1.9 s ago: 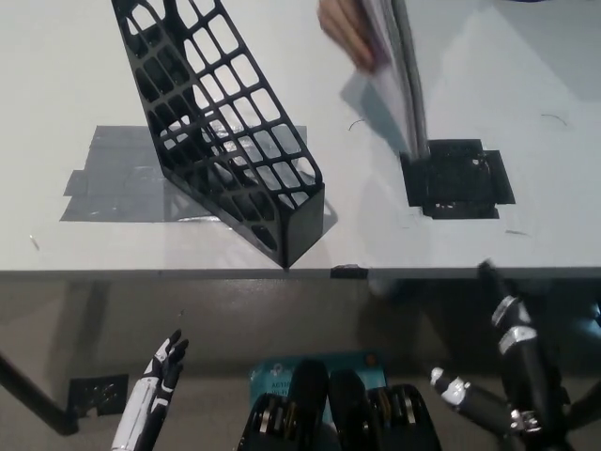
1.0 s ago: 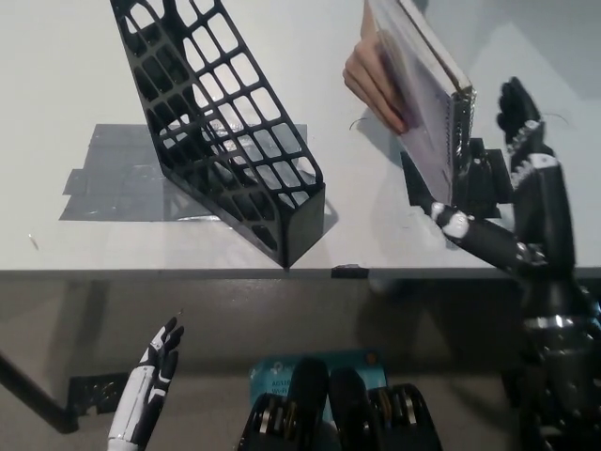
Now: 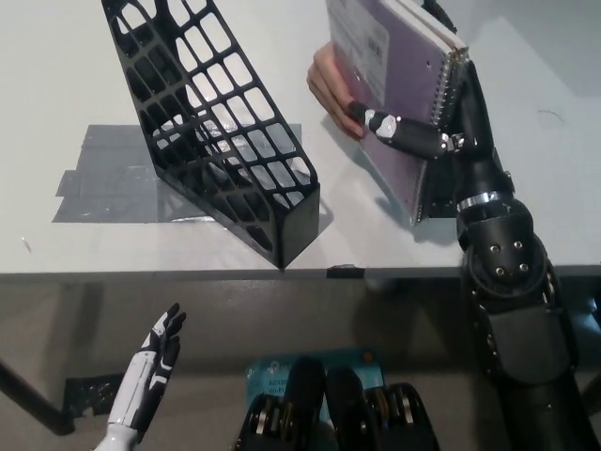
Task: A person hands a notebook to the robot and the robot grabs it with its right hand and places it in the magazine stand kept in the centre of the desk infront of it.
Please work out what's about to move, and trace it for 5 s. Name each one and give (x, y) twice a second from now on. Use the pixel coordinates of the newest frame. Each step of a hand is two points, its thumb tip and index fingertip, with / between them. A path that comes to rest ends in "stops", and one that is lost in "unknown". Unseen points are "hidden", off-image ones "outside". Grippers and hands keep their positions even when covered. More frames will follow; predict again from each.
purple spiral notebook: (393, 85) (380, 98) (412, 97) (454, 56) (418, 7) (315, 0) (283, 0) (290, 0) (308, 0) (304, 2) (286, 16)
left robot hand: (177, 336)/(185, 313) (177, 331)/(184, 308) (175, 328)/(183, 305) (176, 326)/(184, 302) (177, 319)/(185, 296) (180, 316)/(188, 293) (180, 310)/(189, 288) stops
right robot hand: (350, 107)/(424, 2) (353, 131)/(402, 85) (397, 115)/(443, 78) (453, 63)/(500, 33) (447, 8)/(494, 1) (342, 0)/(394, 0) (306, 0)/(362, 0) (311, 0)/(365, 0) (323, 0)/(376, 0) (307, 0)/(359, 0) (290, 11)/(340, 0)
human hand: (381, 98)/(363, 133) (368, 101)/(354, 133) (356, 83)/(327, 122) outside outside outside outside outside outside outside outside

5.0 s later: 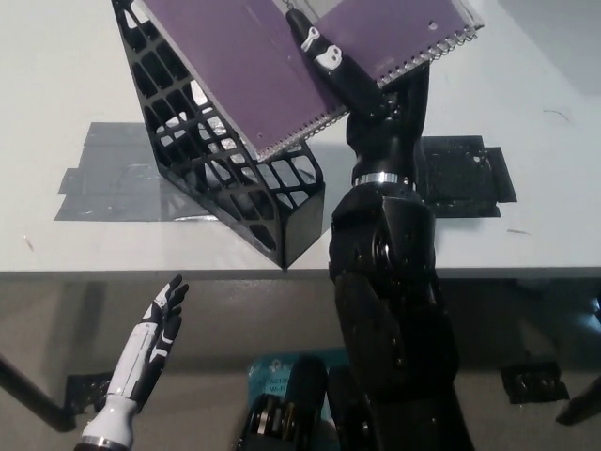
purple spiral notebook: (286, 16) (296, 17) (362, 9) (366, 9) (336, 9) (327, 5) (305, 23) (294, 50) (263, 80) (238, 99) (241, 100)
left robot hand: (179, 307)/(188, 285) (180, 303)/(189, 280) (181, 302)/(189, 279) (180, 300)/(190, 278) (179, 298)/(191, 278) (179, 296)/(192, 277) (179, 295)/(193, 277) (178, 293)/(194, 277) (177, 292)/(194, 276) (178, 290)/(196, 276) (180, 288)/(200, 277)
right robot hand: (290, 11)/(340, 0) (304, 8)/(355, 0) (355, 0)/(406, 0) (360, 0)/(410, 0) (325, 0)/(377, 0) (312, 0)/(366, 0) (302, 12)/(353, 0) (286, 40)/(336, 19) (261, 70)/(313, 19) (234, 90)/(304, 7) (254, 71)/(367, 0)

